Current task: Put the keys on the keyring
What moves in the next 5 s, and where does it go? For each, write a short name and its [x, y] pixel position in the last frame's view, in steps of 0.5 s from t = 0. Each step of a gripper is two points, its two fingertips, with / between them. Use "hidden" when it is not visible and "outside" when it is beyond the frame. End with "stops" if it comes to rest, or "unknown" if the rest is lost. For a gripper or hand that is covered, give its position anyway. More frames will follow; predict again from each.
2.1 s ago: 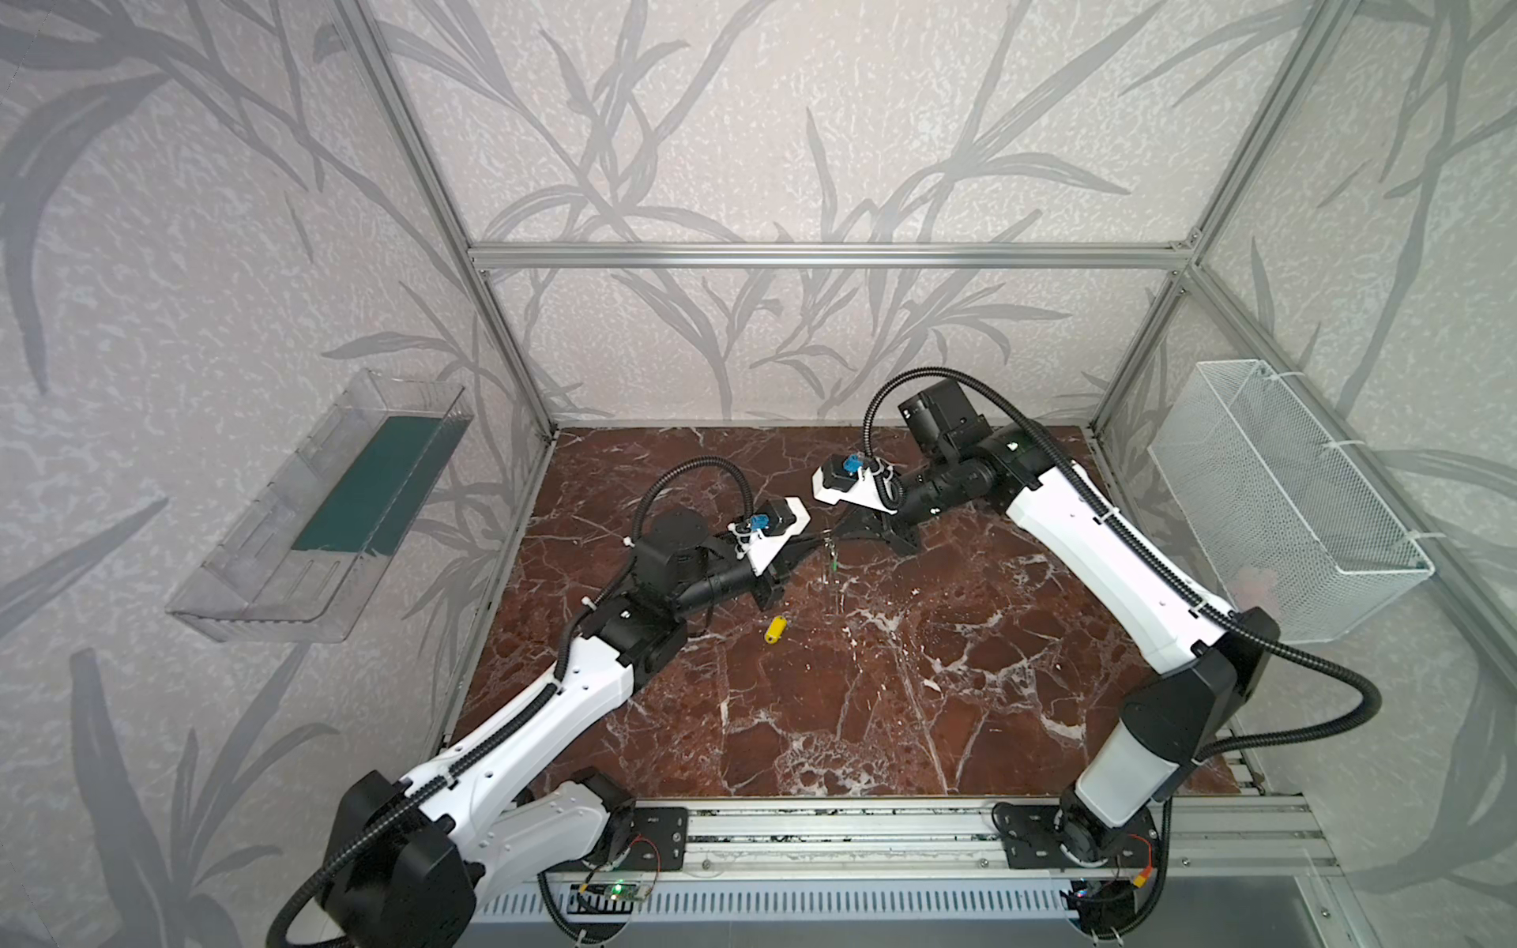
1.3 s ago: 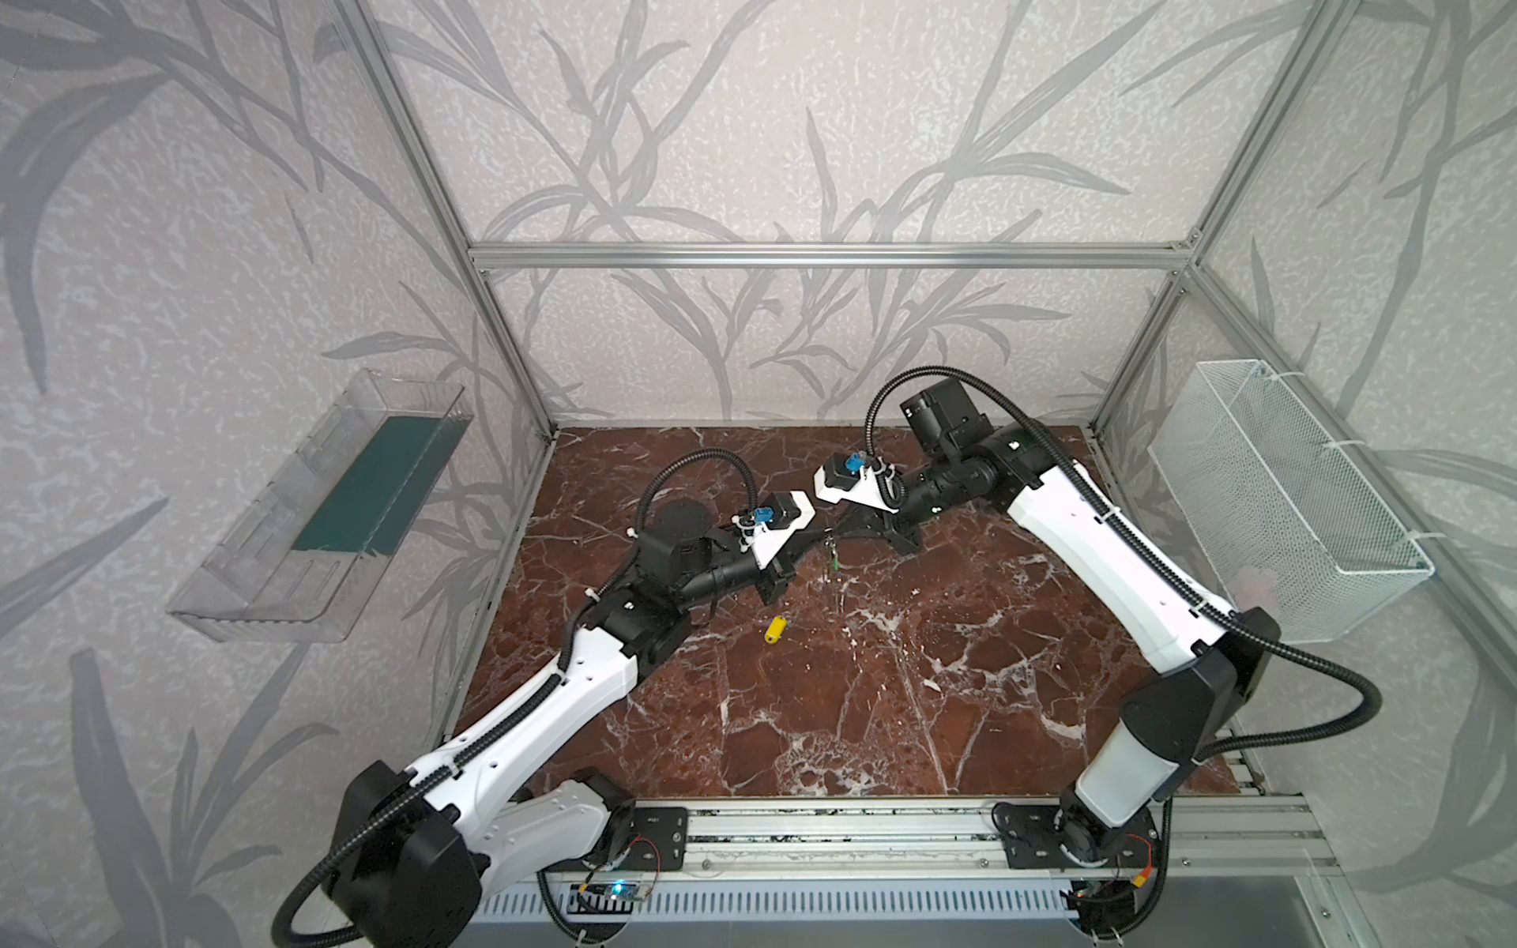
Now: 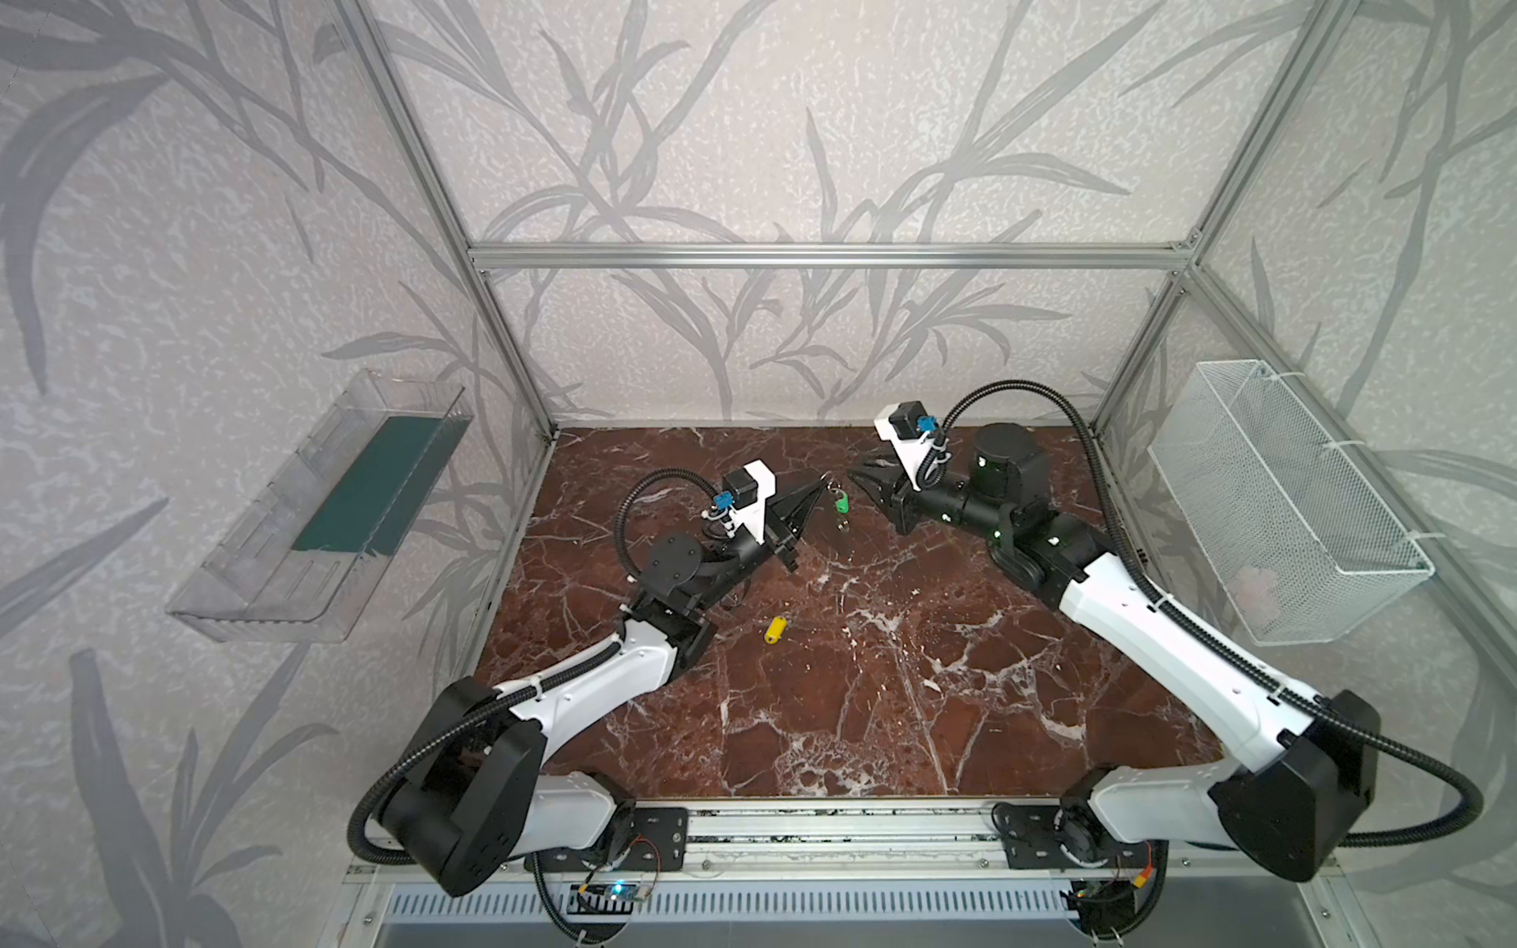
key with green tag: [841, 507] [837, 502] [833, 500] [841, 500] [853, 514] [858, 524] [861, 530] [860, 533] [859, 533] [858, 533] [851, 547]
metal keyring: [825, 491] [827, 486] [829, 484] [832, 483] [840, 493] [847, 502] [849, 506] [851, 507] [850, 509] [849, 512] [841, 526]
robot's left gripper: [824, 482]/[824, 482] [830, 477]/[831, 477] [832, 476]/[832, 476] [834, 476]/[834, 476] [841, 487]/[841, 488] [849, 500]/[849, 500] [851, 503]/[851, 503] [851, 505]/[851, 505] [846, 495]/[849, 501] [827, 491]/[832, 499] [819, 511]/[825, 521]
robot's right gripper: [847, 470]/[856, 459] [835, 476]/[842, 466] [827, 487]/[833, 477] [838, 490]/[851, 472] [869, 475]/[873, 468] [857, 503]/[860, 490] [856, 502]/[857, 497] [856, 503]/[856, 500] [855, 498]/[855, 498] [854, 503]/[854, 503] [839, 521]/[839, 521]

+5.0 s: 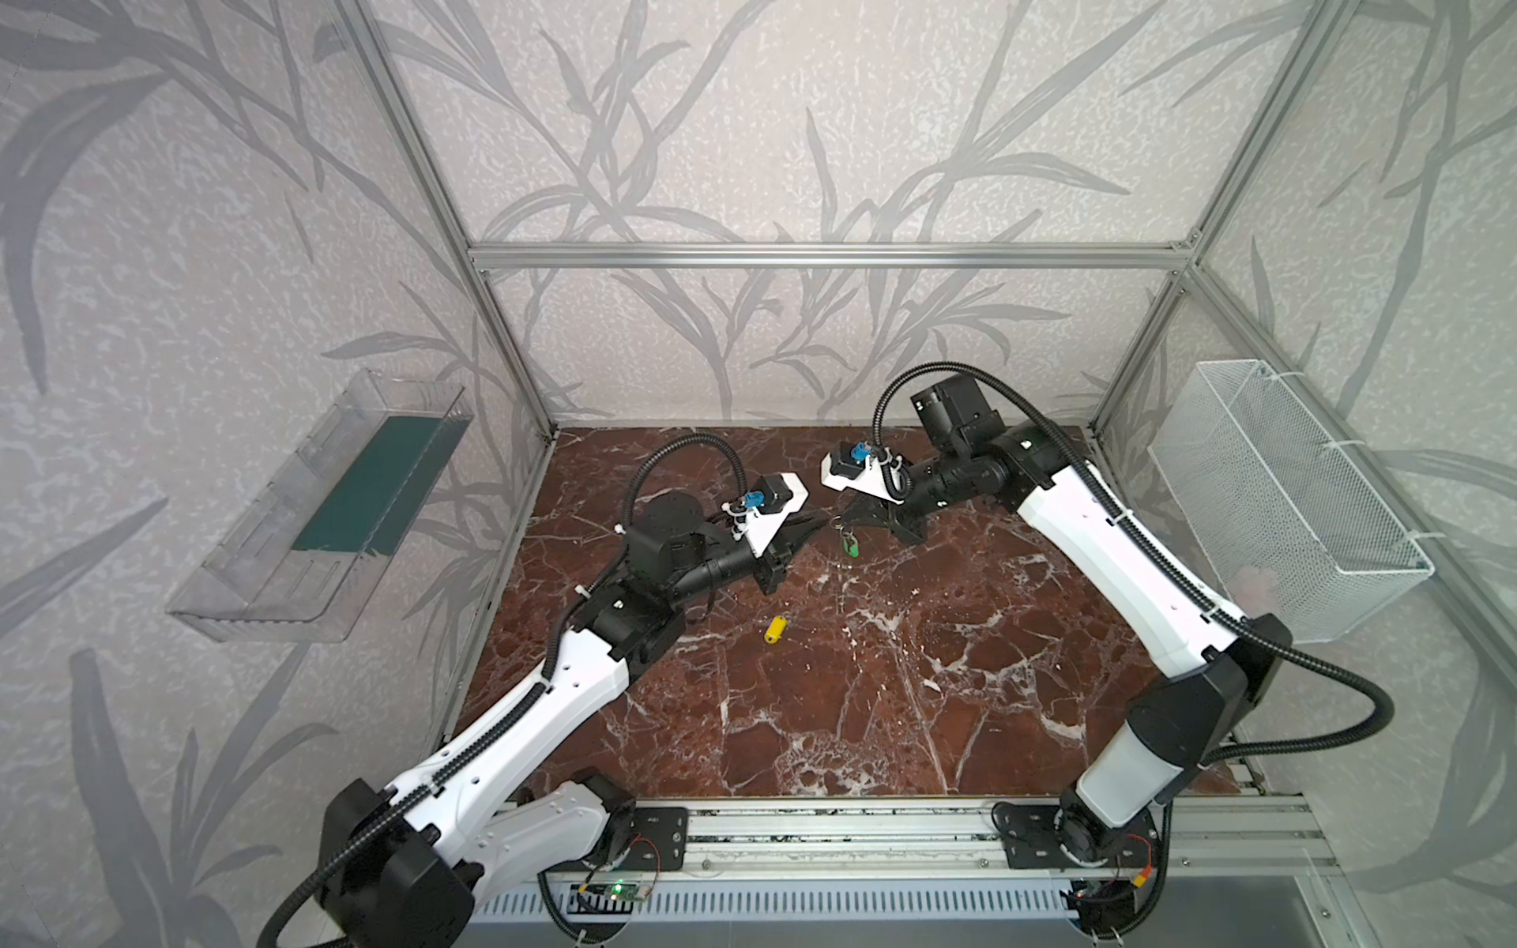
robot's right gripper: [839, 521]/[839, 521] [833, 534]/[833, 534] [834, 536]/[834, 536] [836, 535]/[836, 534] [843, 517]/[844, 505] [854, 497]/[859, 485] [848, 493]/[854, 481] [837, 504]/[842, 492] stops

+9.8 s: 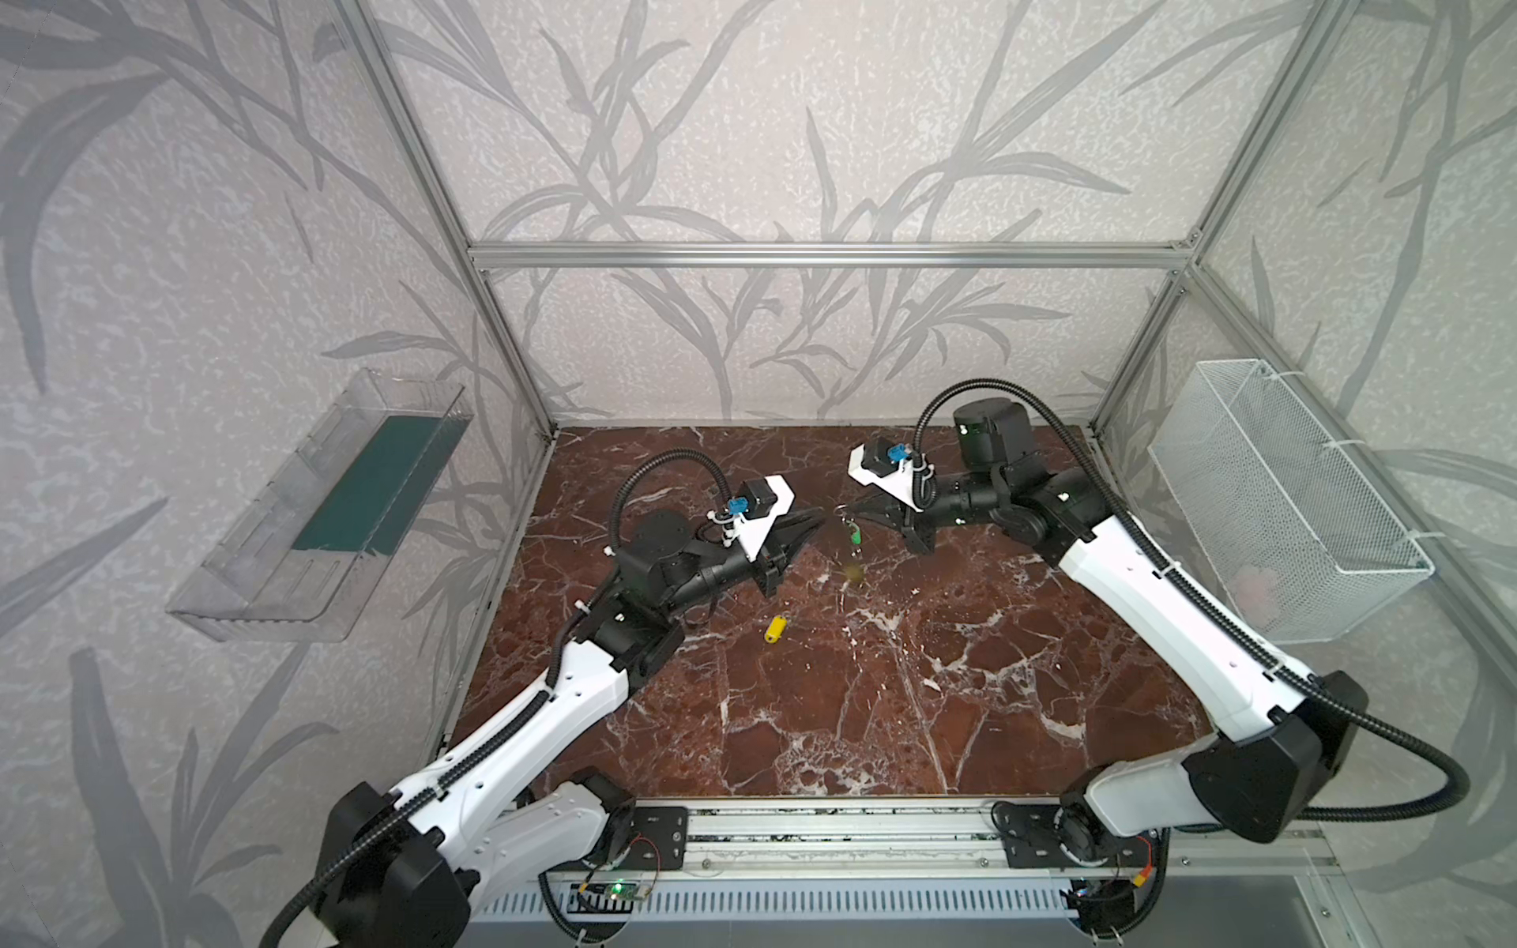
key with green tag: [856, 540] [839, 555] [839, 555] [840, 546] [841, 536] [843, 532] [842, 533] [841, 528] [834, 518] stops
metal keyring: [844, 519] [830, 538] [828, 540] [829, 531] [831, 520] [834, 515] [834, 514] [833, 511] [824, 500] stops
robot's left gripper: [818, 511]/[824, 520] [827, 523]/[834, 534] [827, 526]/[832, 535] [831, 526]/[831, 526] [833, 514]/[833, 514] [836, 508]/[836, 508] [840, 508]/[840, 508] [839, 510]/[839, 510] [823, 490]/[823, 490] stops
robot's right gripper: [846, 511]/[846, 511] [835, 531]/[835, 531] [835, 530]/[835, 530] [835, 526]/[835, 525] [853, 520]/[858, 507] [845, 509]/[850, 500] [841, 516]/[842, 513] [836, 537]/[842, 519] [841, 543]/[850, 521] [834, 556]/[844, 535] [830, 585]/[837, 564]

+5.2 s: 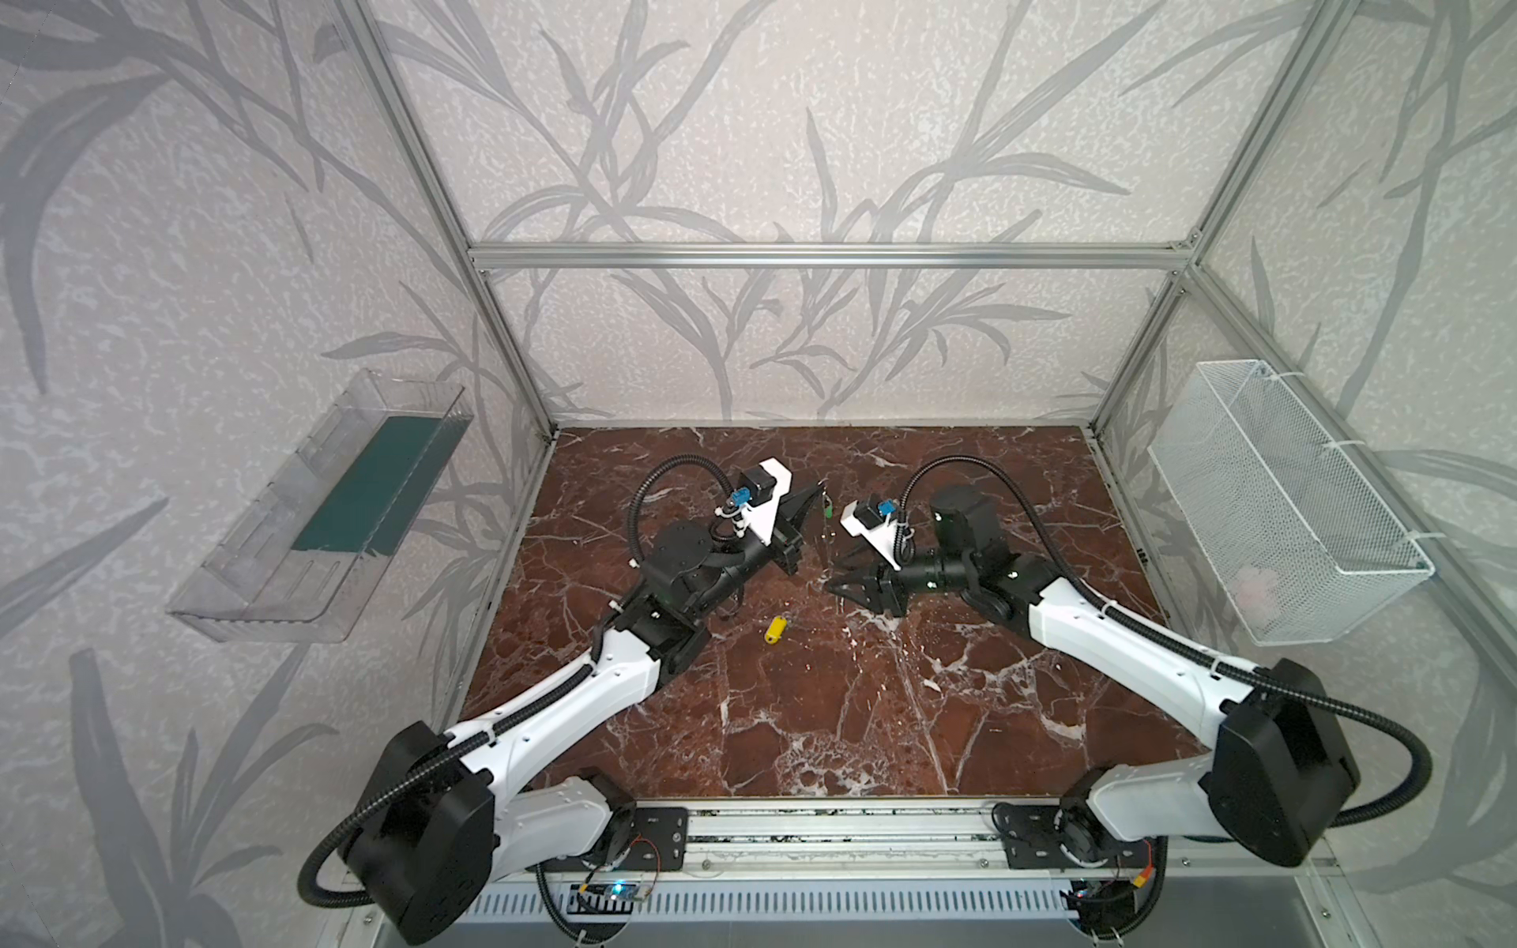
key with green tag: [827, 510] [829, 510] [828, 510] [830, 510] [833, 511] [834, 527] [833, 558] [832, 591] [836, 631] [855, 635] [837, 670]
metal keyring: [820, 493] [820, 493] [820, 493] [814, 493] [807, 493] [807, 504] [815, 526] [824, 550] [840, 575] [848, 580] [849, 595]
robot's left gripper: [821, 485]/[821, 485] [822, 486]/[822, 486] [820, 485]/[820, 485] [800, 482]/[800, 482] [792, 484]/[792, 484] [789, 486]/[789, 486] [780, 490]/[794, 501] [809, 514]/[820, 527] [832, 534]/[840, 548] [843, 538]/[850, 553] [853, 543]/[857, 553]
robot's right gripper: [826, 585]/[833, 564] [823, 580]/[825, 572] [824, 576]/[824, 576] [838, 560]/[838, 560] [856, 536]/[856, 536] [862, 528]/[862, 528] [870, 528]/[870, 528] [866, 525]/[866, 525] [862, 539]/[862, 539] stops

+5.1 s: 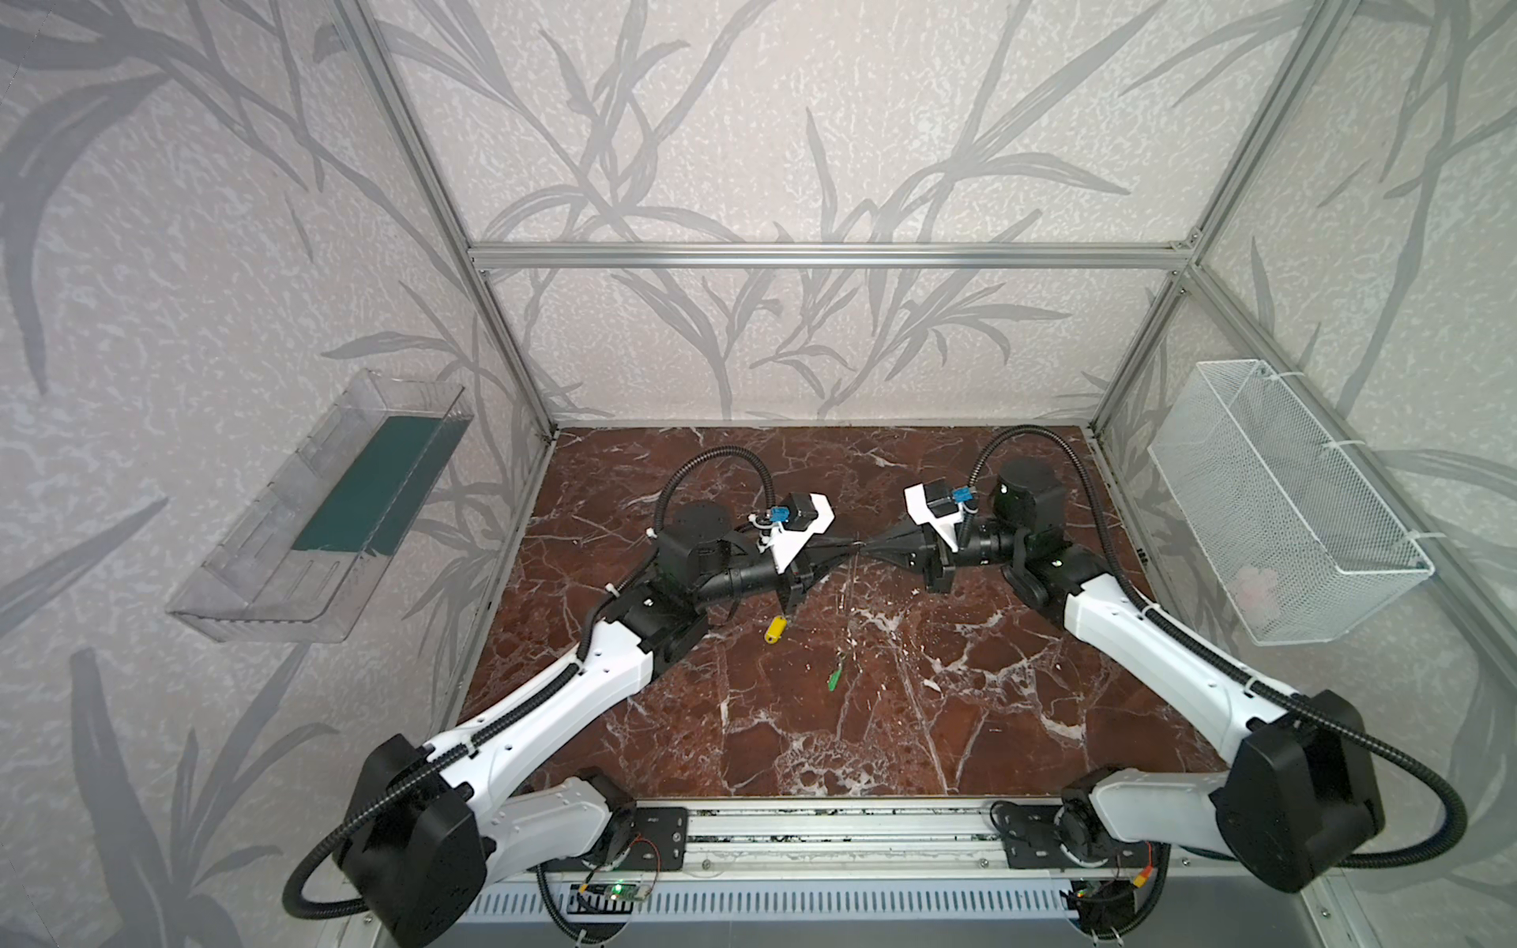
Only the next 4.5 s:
key with green tag: [834, 675] [839, 646] [844, 616] [816, 594] [799, 597] [774, 587] [760, 583] stops
metal keyring: [849, 597] [845, 579] [841, 562] [815, 541] [796, 543] [769, 538] [751, 539] [740, 544] stops
robot's left gripper: [853, 543]/[857, 552] [856, 548]/[856, 548] [843, 522]/[843, 522] [809, 488]/[809, 488] [779, 497]/[779, 497] [758, 507]/[758, 507] [732, 511]/[732, 511] [718, 513]/[718, 513] stops
robot's right gripper: [860, 550]/[860, 550] [859, 549]/[859, 549] [858, 540]/[859, 520] [861, 513]/[868, 497] [837, 538]/[845, 529] [808, 582]/[814, 575] [790, 635]/[798, 628] [784, 622]/[792, 614] stops

